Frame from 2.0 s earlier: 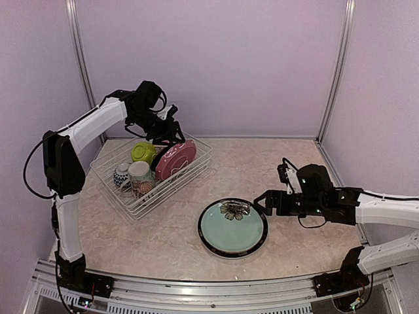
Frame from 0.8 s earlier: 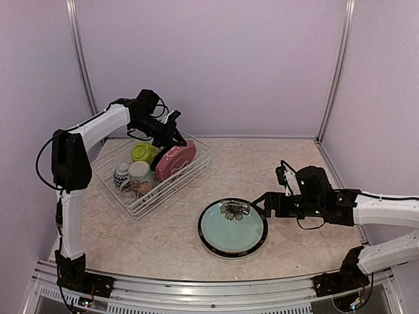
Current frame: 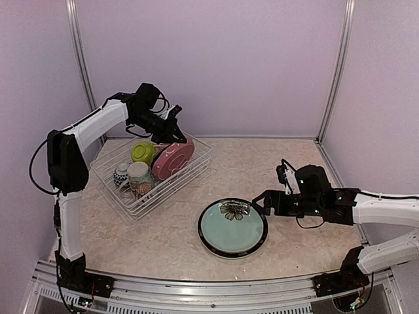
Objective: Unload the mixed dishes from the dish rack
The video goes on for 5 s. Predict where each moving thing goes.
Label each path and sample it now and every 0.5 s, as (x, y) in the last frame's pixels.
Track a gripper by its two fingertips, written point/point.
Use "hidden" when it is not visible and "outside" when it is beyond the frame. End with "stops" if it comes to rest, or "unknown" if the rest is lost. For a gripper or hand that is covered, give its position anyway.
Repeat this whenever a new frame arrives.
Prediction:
pink polka dot plate: (174, 160) (175, 145) (191, 149) (211, 153) (217, 152) (221, 151) (225, 166) (229, 188) (232, 214) (231, 219) (234, 224)
robot's left gripper: (185, 142)/(186, 142) (187, 128)/(187, 127) (205, 139)/(205, 139) (227, 160)/(228, 161) (237, 171)/(237, 172) (239, 175)/(239, 176) (239, 169)/(248, 193) (197, 128)/(215, 149) (159, 122)/(179, 131) (148, 115)/(166, 117) (147, 116)/(166, 118)
robot's right gripper: (253, 202)/(272, 204) (252, 201)/(271, 204) (260, 163)/(275, 175) (245, 135)/(256, 149) (237, 149)/(245, 160) (241, 159)/(242, 162) (246, 173)/(248, 176) (252, 186)/(254, 188) (252, 209)/(255, 211) (249, 214)/(253, 215) (250, 216)/(262, 219)

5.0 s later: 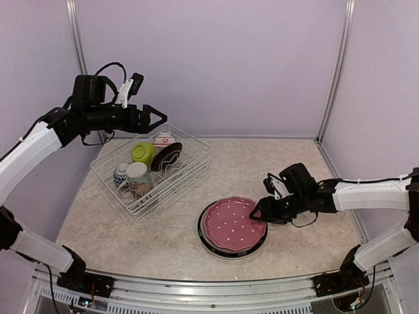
dark red floral plate: (166, 156) (166, 156) (166, 156) (166, 156) (166, 156) (166, 156) (162, 154) (161, 149) (157, 147) (168, 138) hidden
robot's left gripper: (147, 116)/(166, 118) (152, 122)/(168, 120) (158, 134)/(173, 129) (164, 149)/(175, 147) (166, 153)/(171, 153) (169, 152)/(172, 152) (169, 147)/(171, 147) (168, 139)/(168, 139) (168, 139)/(168, 139) (184, 130)/(185, 130) (210, 149)/(210, 149)
robot's right gripper: (250, 216)/(262, 219) (253, 206)/(269, 209) (253, 202)/(271, 203) (256, 195)/(273, 197) (254, 195)/(271, 198) (253, 200)/(270, 202) (253, 199)/(270, 202) (254, 193)/(271, 197) (250, 192)/(268, 196) (251, 166)/(266, 176) (238, 119)/(249, 132)

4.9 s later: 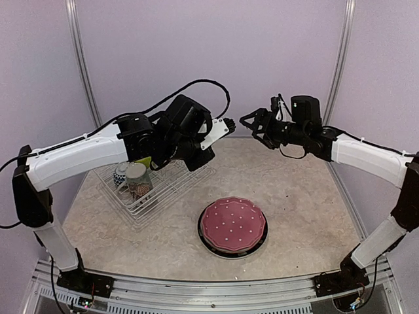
dark red floral plate: hidden hidden (221, 154) (228, 177) (234, 211) (234, 221) (233, 225) stops
robot's left gripper: (207, 147)/(207, 148) (221, 163)/(221, 164) (224, 169)/(224, 171) (208, 143)/(225, 173) (158, 114)/(183, 131) (152, 115)/(178, 133) (148, 115)/(174, 130) (145, 116)/(171, 129) (123, 139)/(148, 141) (117, 168)/(140, 162) (129, 176)/(151, 173)
robot's right gripper: (241, 120)/(253, 134) (220, 145)/(231, 155) (224, 152)/(224, 153) (236, 168)/(237, 169) (246, 203)/(247, 204) (244, 209)/(246, 210) (241, 208)/(253, 210) (246, 193)/(264, 196) (253, 192)/(273, 195) (253, 186)/(272, 190) (259, 188)/(276, 191)

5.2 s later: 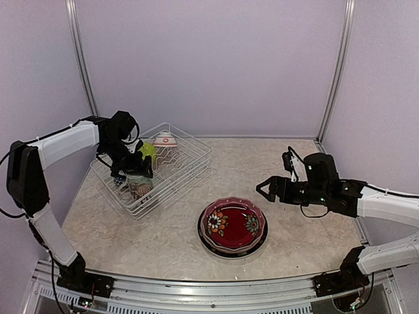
tall patterned mug: (138, 183) (137, 182) (139, 176) (145, 159) (162, 141) (190, 131) (212, 137) (229, 146) (248, 150) (284, 182) (298, 202)
robot's left gripper: (129, 178)/(152, 177) (131, 175)/(149, 175) (132, 166)/(150, 166) (130, 143)/(148, 139) (149, 128)/(161, 114) (176, 129)/(179, 110) (206, 142)/(207, 120) (219, 145)/(218, 124) (202, 144)/(204, 120) (152, 121)/(161, 105) (137, 126)/(149, 114)
robot's right gripper: (258, 188)/(276, 191) (256, 190)/(274, 194) (254, 189)/(272, 194) (249, 191)/(267, 195) (231, 171)/(245, 177) (215, 148)/(226, 153) (219, 141)/(229, 143) (237, 139)/(238, 139) (250, 146)/(251, 146) (281, 179)/(283, 179) (289, 202)/(290, 202)

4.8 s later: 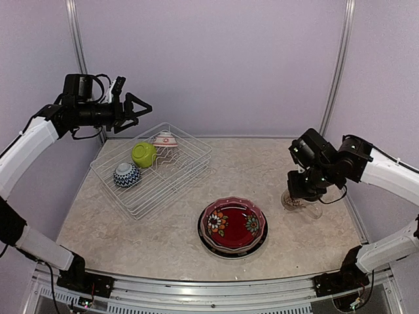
tall patterned mug: (300, 198) (296, 207) (288, 205) stops
robot's left gripper: (138, 120)/(151, 109) (137, 128)/(150, 117) (132, 141)/(148, 130) (123, 145)/(140, 134) (136, 143)/(154, 135) (151, 135)/(171, 131) (155, 132)/(175, 131) (155, 137)/(173, 137) (160, 134)/(173, 135) (162, 133)/(172, 133) (159, 131)/(168, 131)
robot's right gripper: (291, 190)/(293, 190) (286, 201)/(287, 201) (275, 205)/(286, 203) (271, 192)/(292, 189) (284, 179)/(308, 178) (287, 176)/(312, 174) (289, 176)/(313, 176) (284, 179)/(309, 179) (276, 182)/(301, 182) (274, 179)/(299, 179) (272, 176)/(296, 177)

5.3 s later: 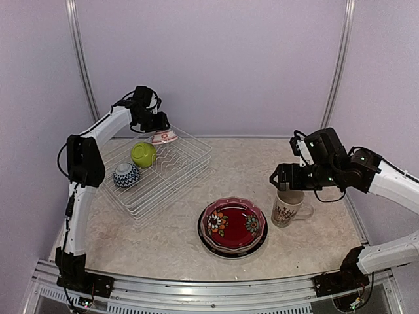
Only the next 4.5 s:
red and white patterned bowl: (164, 136) (162, 131) (159, 127) (162, 130) (173, 131) (187, 140) (223, 137) (256, 152) (260, 172) (259, 180)
robot's left gripper: (159, 128)/(169, 127) (156, 125)/(164, 120) (152, 124)/(157, 115) (156, 132)/(156, 120) (173, 140)/(172, 126) (180, 148)/(179, 134) (161, 138)/(164, 113) (126, 109)/(140, 93) (118, 123)/(136, 112) (117, 123)/(136, 112)
robot's right gripper: (270, 179)/(294, 180) (265, 179)/(289, 179) (244, 157)/(268, 156) (200, 139)/(219, 135) (181, 133)/(195, 131) (188, 140)/(189, 140) (229, 134)/(230, 134) (274, 148)/(276, 148) (268, 174)/(270, 174) (268, 183)/(270, 183)

